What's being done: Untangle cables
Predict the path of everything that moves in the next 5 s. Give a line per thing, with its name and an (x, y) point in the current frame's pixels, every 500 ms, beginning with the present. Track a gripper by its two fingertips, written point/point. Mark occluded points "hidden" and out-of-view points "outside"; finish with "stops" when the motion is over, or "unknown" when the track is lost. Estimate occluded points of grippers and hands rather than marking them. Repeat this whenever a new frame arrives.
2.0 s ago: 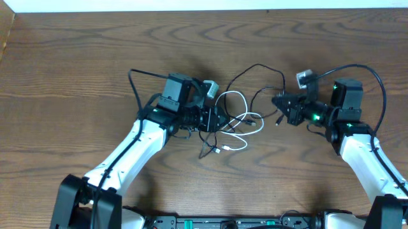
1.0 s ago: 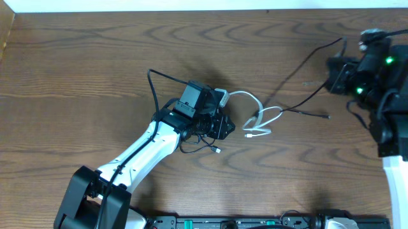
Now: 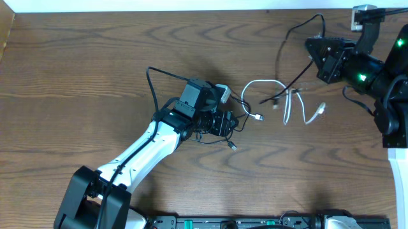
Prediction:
thick black cable: (295, 61) (305, 80) (294, 82) (270, 64) (263, 69) (250, 60) (256, 54) (273, 60) (293, 60) (353, 70) (398, 113)
white cable: (282, 102) (278, 103) (272, 104) (261, 106) (263, 107) (258, 111) (250, 111) (246, 114) stops
thin black cable: (226, 124) (226, 124) (226, 124) (226, 124) (226, 124) (222, 127) (214, 127) (215, 123) (219, 121) stops
robot's left gripper: (227, 118)/(239, 123) (227, 119)/(239, 124) (227, 119)/(239, 124) (227, 119)/(239, 124) (228, 116)/(240, 121) (235, 95)/(251, 103) (237, 85)/(253, 94) (220, 111)/(238, 116) (203, 116)/(222, 120) stops
robot's right gripper: (309, 42)/(309, 42) (328, 64)/(328, 64) (276, 37)/(276, 37) (275, 43)/(275, 43) (262, 48)/(262, 48) (240, 32)/(240, 32) (249, 25)/(249, 25) (269, 7)/(269, 7) outside outside outside

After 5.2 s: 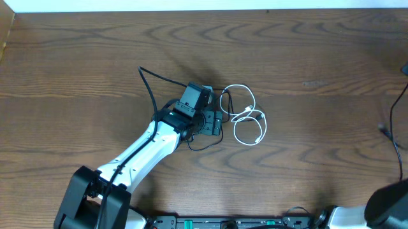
thick black cable: (397, 130) (386, 113) (384, 120) (385, 109) stops
white cable: (244, 115) (244, 115) (244, 115) (244, 115) (244, 115) (244, 115) (243, 114) (241, 113) (241, 106) (240, 99) (246, 87)
robot's left gripper: (200, 117)/(223, 121) (200, 117)/(223, 122) (200, 117)/(223, 122) (200, 117)/(223, 122) (200, 117)/(223, 122) (200, 117)/(223, 122) (200, 117)/(223, 122) (200, 117)/(223, 122) (181, 115)/(205, 116) (176, 116)/(199, 117) (176, 117)/(200, 117)
robot's right gripper: outside outside (374, 57)/(391, 66) (281, 96)/(296, 89) (247, 113)/(259, 96) (246, 103)/(250, 98) (251, 91)/(252, 91) (245, 110)/(253, 113) (235, 101)/(244, 109) (226, 89)/(226, 89) (231, 76)/(231, 76)

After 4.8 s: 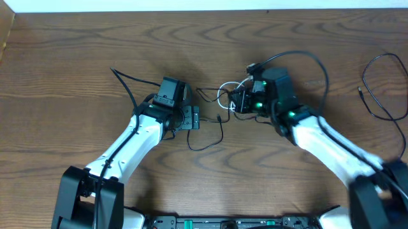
white cable: (241, 92) (254, 79) (286, 62) (337, 79) (355, 106) (361, 103) (375, 105) (376, 108) (373, 111) stops
thin black cable: (219, 117) (220, 117) (223, 118) (242, 117) (258, 116) stops
robot's left gripper: (176, 117)/(200, 117) (176, 117)/(200, 117) (176, 117)/(200, 117) (177, 117)/(201, 117) (199, 108)/(220, 111) (205, 115)/(226, 118) (205, 116)/(226, 119) (205, 116)/(226, 119) (205, 116)/(226, 119) (201, 118)/(222, 121) (197, 120)/(220, 122)
robot's right gripper: (230, 93)/(230, 93) (247, 61)/(247, 61) (294, 32)/(294, 32) (401, 34)/(401, 34) (351, 74)/(351, 74) (370, 60)/(370, 60) outside (401, 77)/outside (368, 75)/(386, 83) (295, 87)/(309, 84) (265, 103)/(277, 94)

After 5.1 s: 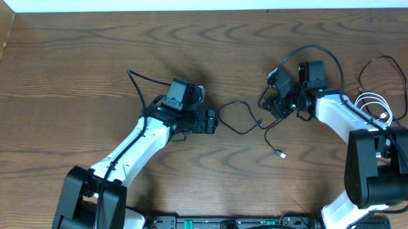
thin black cable: (257, 118) (257, 118) (256, 118) (251, 116) (258, 87) (280, 61) (335, 72) (365, 84) (367, 94) stops
robot's left gripper: (197, 120)/(220, 122) (197, 120)/(220, 122) (197, 120)/(220, 122) (197, 120)/(220, 122) (197, 120)/(220, 122) (197, 120)/(220, 122) (194, 119)/(217, 121) (193, 120)/(216, 122) (193, 121)/(215, 123) (172, 115)/(198, 115) (138, 139)/(162, 128)
robot's right gripper: (264, 106)/(275, 97) (263, 105)/(275, 96) (265, 112)/(277, 102) (261, 112)/(261, 112) (259, 51)/(259, 51) (300, 27)/(300, 27) outside outside outside (339, 82)/(353, 87) (290, 108)/(318, 107)

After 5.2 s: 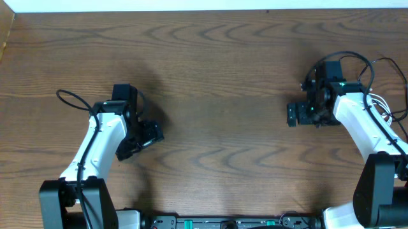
robot's left gripper: (137, 149)/(161, 137) (135, 155)/(160, 144) (127, 154)/(155, 147) stops
robot's right gripper: (289, 121)/(319, 121) (290, 123)/(321, 124) (299, 131)/(333, 130) (298, 140)/(332, 139) (298, 142)/(331, 141) (298, 142)/(331, 141) (304, 143)/(340, 144) (304, 126)/(341, 125) (304, 122)/(342, 121) (300, 128)/(336, 126) (300, 128)/(335, 126)

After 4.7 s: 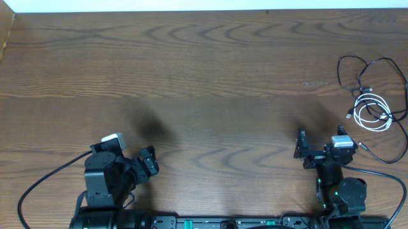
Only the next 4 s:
robot's left gripper: (127, 154)/(155, 147) (127, 154)/(155, 147) (127, 154)/(155, 147) (126, 152)/(154, 147) (124, 131)/(153, 131) stops

